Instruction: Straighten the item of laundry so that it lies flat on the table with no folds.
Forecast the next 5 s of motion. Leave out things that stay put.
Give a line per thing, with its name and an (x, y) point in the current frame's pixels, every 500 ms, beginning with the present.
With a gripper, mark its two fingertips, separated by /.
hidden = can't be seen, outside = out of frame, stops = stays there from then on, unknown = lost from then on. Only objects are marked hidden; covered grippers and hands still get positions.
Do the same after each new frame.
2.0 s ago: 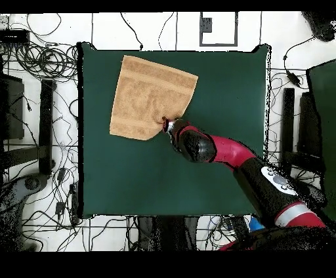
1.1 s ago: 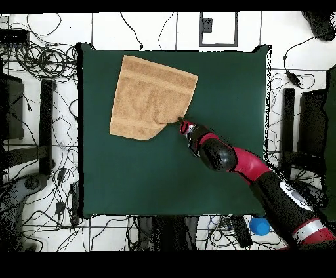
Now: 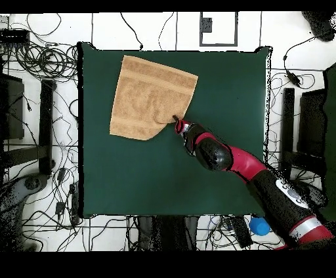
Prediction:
tan towel: (150, 97) (150, 97) (150, 97) (150, 97) (149, 97) (147, 97) (146, 97) (145, 97) (152, 102) (164, 112) (167, 113)
gripper: (175, 117)/(183, 119) (174, 117)/(182, 119) (174, 117)/(182, 119) (172, 117)/(180, 119) (166, 117)/(174, 119) (160, 114)/(168, 116) (165, 115)/(165, 115) (164, 115)/(164, 115) (171, 122)/(171, 122) (188, 130)/(188, 130) (191, 130)/(191, 130)

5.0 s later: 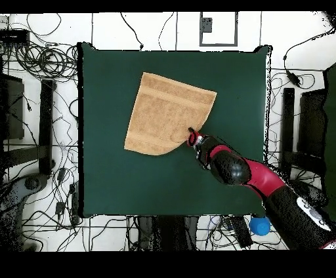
tan towel: (167, 113) (167, 119) (164, 118) (175, 119) (190, 122) (201, 121) (202, 120) (197, 119) (194, 114) stops
gripper: (191, 130)/(191, 130) (189, 141)/(189, 141) (181, 132)/(181, 132) (200, 127)/(200, 127) (216, 130)/(216, 130) (230, 121)/(230, 121) (226, 117)/(227, 117) (209, 110)/(209, 110) (196, 105)/(196, 105) (193, 104)/(195, 103) (184, 103)/(193, 102)

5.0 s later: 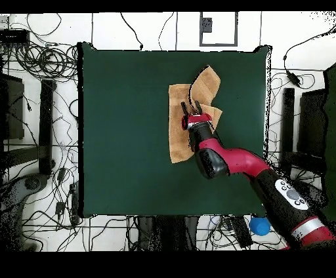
gripper: (184, 103)/(193, 102) (178, 104)/(188, 104) (178, 112)/(186, 111) (175, 116)/(183, 116) (174, 116)/(183, 116) (176, 118)/(185, 117) (193, 134)/(202, 134) (209, 137)/(218, 137) (210, 129)/(218, 130) (201, 122)/(209, 122) (189, 121)/(197, 120)

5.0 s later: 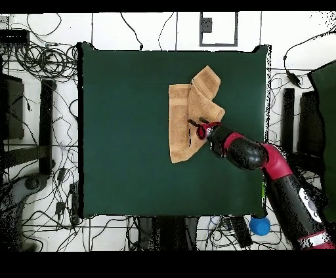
gripper: (189, 121)/(197, 120) (197, 118)/(205, 116) (210, 116)/(219, 113) (212, 116)/(221, 112) (204, 121)/(211, 117) (199, 124)/(206, 119) (201, 125)/(209, 120) (202, 127)/(209, 121) (211, 131)/(219, 126) (222, 138)/(230, 133) (227, 141)/(235, 136)

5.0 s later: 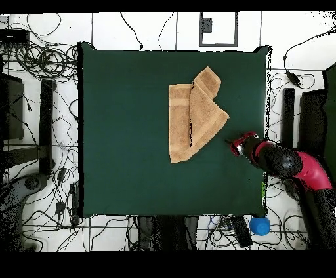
gripper: (226, 140)/(234, 135) (232, 142)/(240, 138) (232, 141)/(239, 137) (231, 140)/(239, 136) (227, 131)/(236, 127) (220, 134)/(229, 129) (217, 142)/(226, 138) (216, 140)/(225, 137) stops

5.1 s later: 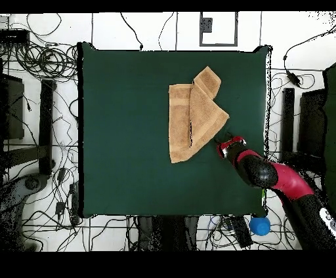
gripper: (215, 139)/(224, 135) (211, 137)/(219, 132) (202, 132)/(211, 127) (205, 134)/(214, 129) (213, 133)/(222, 130) (214, 131)/(223, 129) (213, 130)/(222, 129) (205, 124)/(214, 122) (200, 122)/(210, 121) (202, 123)/(212, 122) (205, 124)/(215, 122)

